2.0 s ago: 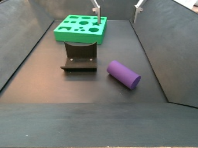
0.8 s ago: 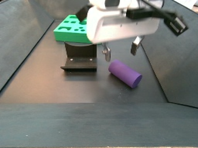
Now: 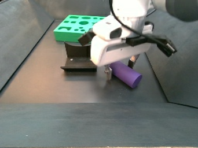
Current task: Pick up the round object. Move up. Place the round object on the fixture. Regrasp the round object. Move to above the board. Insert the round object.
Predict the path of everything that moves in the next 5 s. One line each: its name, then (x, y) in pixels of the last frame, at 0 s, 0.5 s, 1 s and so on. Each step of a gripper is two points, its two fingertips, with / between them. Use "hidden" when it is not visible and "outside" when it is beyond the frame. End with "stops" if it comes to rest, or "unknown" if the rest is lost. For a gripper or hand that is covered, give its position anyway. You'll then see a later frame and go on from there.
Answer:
purple cylinder: (125, 74) (126, 73) (127, 72) (128, 71) (130, 62) (132, 52) (137, 36) (124, 26) (112, 16) (100, 8) (88, 11)
gripper: (110, 78)/(128, 70) (116, 75)/(124, 72) (116, 74)/(124, 71) (117, 75)/(125, 72) (118, 64)/(127, 61) (118, 56)/(127, 53) (121, 41)/(131, 38) (120, 25)/(131, 23) (104, 15)/(117, 16) (91, 12)/(104, 14) (82, 12)/(95, 14)

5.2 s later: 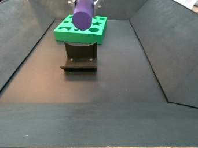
purple cylinder: (84, 12) (78, 15) (79, 15) (81, 23) (81, 43) (80, 51) stops
gripper: (78, 15)/(91, 16) (72, 14)/(84, 16) (73, 13)/(85, 14) (75, 20)/(86, 20) (75, 38)/(86, 38) (75, 48)/(85, 48) (69, 48)/(91, 48) (65, 34)/(89, 34) (63, 18)/(89, 18) (65, 4)/(90, 3) (64, 6)/(90, 3)

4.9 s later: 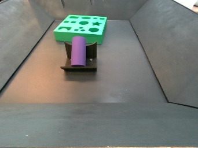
purple cylinder: (79, 51) (79, 51) (79, 51) (79, 51) (79, 51) (79, 51) (79, 51) (79, 51) (78, 44) (75, 25) (73, 6)
gripper: (64, 6)/(90, 3) (65, 7)/(91, 3) (65, 6)/(91, 4) (64, 5)/(92, 3) (64, 4)/(92, 2) (67, 21)/(93, 19) (70, 39)/(94, 37) (70, 50)/(92, 48) (74, 42)/(84, 41) (71, 25)/(82, 24) (68, 4)/(80, 3)

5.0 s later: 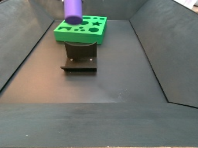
purple cylinder: (73, 6) (75, 0) hidden hidden hidden hidden hidden (84, 0) (81, 6) (80, 11) (84, 15)
gripper: (68, 4)/(80, 3) outside outside outside outside outside outside outside (75, 3)/(83, 4) (77, 6)/(84, 7) (79, 8)/(86, 9)

